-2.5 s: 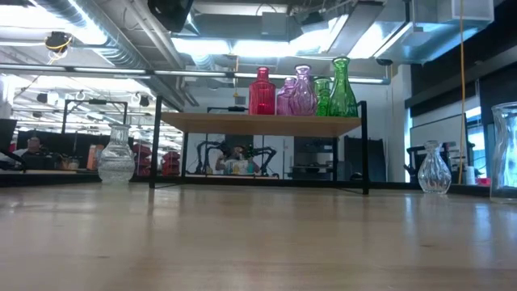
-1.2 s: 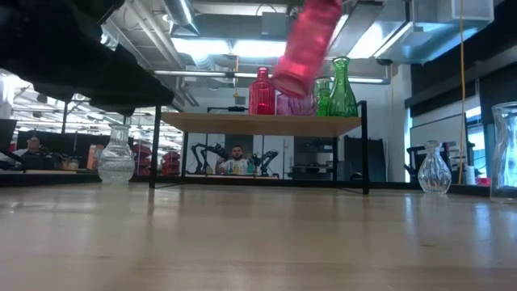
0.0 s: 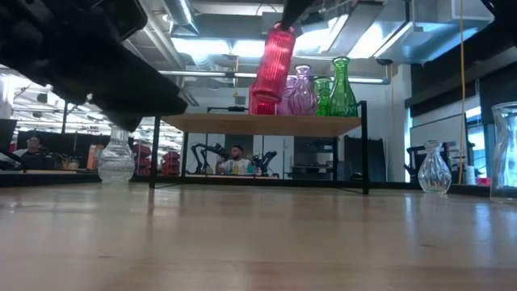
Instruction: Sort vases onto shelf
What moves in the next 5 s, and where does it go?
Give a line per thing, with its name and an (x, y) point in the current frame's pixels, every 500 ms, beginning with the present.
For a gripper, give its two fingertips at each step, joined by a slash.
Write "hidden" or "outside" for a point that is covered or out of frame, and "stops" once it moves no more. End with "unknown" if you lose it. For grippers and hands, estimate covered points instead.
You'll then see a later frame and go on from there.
red ribbed glass bottle: (274, 62) (273, 72) (275, 81) (274, 86) stops
tall smooth clear vase: (513, 153) (513, 153) (513, 153) (513, 153) (513, 153) (513, 153) (513, 153) (513, 153) (513, 153) (463, 144) (401, 134)
robot's left gripper: (182, 104)/(174, 91) (202, 119)/(193, 112) (206, 124)/(197, 117) (205, 126)/(196, 120) (205, 127)/(196, 120) (205, 127)/(196, 121) (201, 127)/(192, 120) (207, 125)/(199, 117) stops
robot's right gripper: (286, 29)/(285, 29) (282, 42)/(282, 42) (283, 50)/(283, 50) (281, 56)/(281, 56) (276, 57)/(276, 57) (273, 42)/(273, 42) outside/(326, 6) (447, 49)/(447, 54) (502, 102)/(503, 102) (509, 119)/(507, 119) (460, 116)/(460, 116)

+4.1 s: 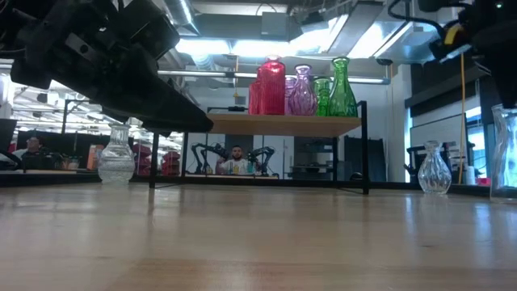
tall smooth clear vase: (513, 153) (451, 142) (389, 131) (327, 124) (265, 129) (268, 139) stops
robot's left gripper: (210, 125)/(202, 117) (210, 125)/(202, 117) (210, 124)/(202, 118) (187, 127)/(177, 122) (136, 118)/(121, 113) (137, 118)/(122, 112) (198, 61)/(192, 51) (235, 81)/(231, 67) (254, 124)/(251, 114) (271, 121)/(272, 109) (286, 116)/(289, 105)
robot's right gripper: (509, 107)/(509, 107) (508, 120)/(507, 120) (443, 110)/(443, 110) (338, 81)/(338, 81) (284, 81)/(284, 81) (283, 83)/(275, 88) (346, 10)/(330, 26) (383, 75)/(370, 83) (375, 109)/(363, 115) (334, 104)/(324, 108) (329, 107)/(321, 110)

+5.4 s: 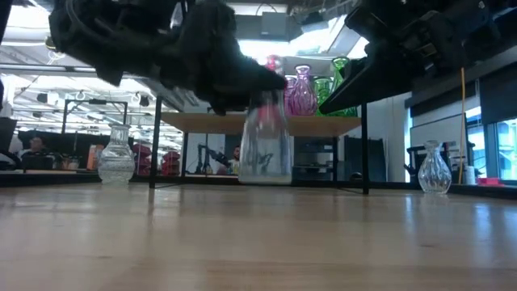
tall smooth clear vase: (266, 122) (234, 56) (218, 33) (222, 57) (229, 85) (231, 88) (233, 91) (230, 89) (228, 86) (231, 89) (235, 92)
robot's left gripper: (284, 96)/(286, 84) (249, 27)/(248, 9) (228, 6)/outside (229, 42)/(234, 38) (236, 82)/(242, 79) (238, 89)/(244, 85) (240, 89)/(247, 84) (234, 65)/(241, 59) (236, 74)/(243, 68) (241, 79)/(248, 73) (240, 79)/(249, 73)
robot's right gripper: (330, 108)/(321, 110) (330, 108)/(321, 111) (324, 104)/(317, 107) (324, 106)/(317, 108) (321, 116)/(315, 115) (318, 123)/(313, 122) stops

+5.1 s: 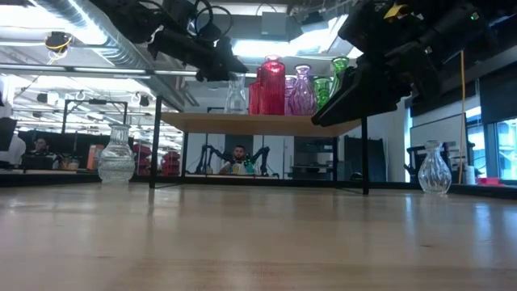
round textured clear vase: (116, 156) (116, 156) (116, 156) (116, 156) (116, 156) (116, 156) (116, 156) (115, 156) (109, 147) (131, 100) (164, 82)
robot's left gripper: (239, 78)/(249, 71) (213, 39)/(224, 29) (167, 71)/(180, 67) (132, 93)/(138, 91) (121, 115)/(125, 116) (120, 130)/(124, 132) (121, 133)/(122, 134) (120, 133)/(121, 134) (115, 123)/(115, 123) (126, 79)/(126, 80) (151, 39)/(152, 39)

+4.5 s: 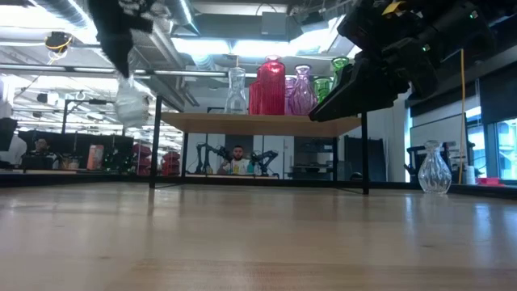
round textured clear vase: (131, 100) (164, 82) (196, 63) (212, 71) (226, 85) (228, 87) stops
robot's left gripper: (126, 79)/(126, 80) (151, 39)/(152, 39) (188, 36)/(188, 36) (208, 43)/(208, 44) (223, 62)/(222, 63) (229, 62)/(228, 64) (235, 57)/(235, 60) (226, 42)/(225, 43) (219, 100)/(223, 104) (221, 104)/(227, 107) (216, 83)/(219, 84)
robot's right gripper: (315, 118)/(310, 117) (315, 118)/(310, 117) (315, 119)/(310, 118) (316, 119)/(311, 118) (316, 121)/(312, 120) (316, 121)/(311, 119) (316, 121)/(311, 119) (318, 122)/(313, 121) (318, 123)/(313, 123) (318, 123)/(313, 122) (328, 100)/(323, 103)

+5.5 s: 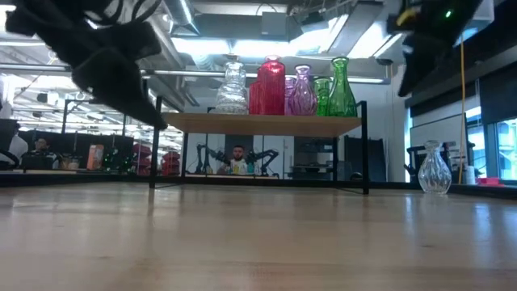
clear fluted teardrop vase: (435, 169) (435, 169) (435, 169) (437, 163) (426, 131) (363, 99) (301, 66) (234, 55) (234, 65) (227, 72) (229, 77)
robot's left gripper: (167, 127)/(165, 127) (169, 129)/(168, 129) (169, 129)/(167, 129) (169, 130)/(166, 129) (167, 130)/(164, 129) (166, 128)/(162, 127) (164, 129)/(159, 128) (163, 129)/(158, 127) (181, 102)/(181, 100) (201, 64)/(206, 62) (206, 80)/(211, 78)
robot's right gripper: (396, 95)/(399, 94) (420, 130)/(426, 128) (424, 147)/(430, 144) (434, 151)/(434, 151) (443, 110)/(443, 110) (435, 90)/(435, 90) (323, 40)/(323, 40) (251, 31)/(251, 31) (249, 46)/(249, 46) (241, 48)/(241, 48) (239, 60)/(239, 59)

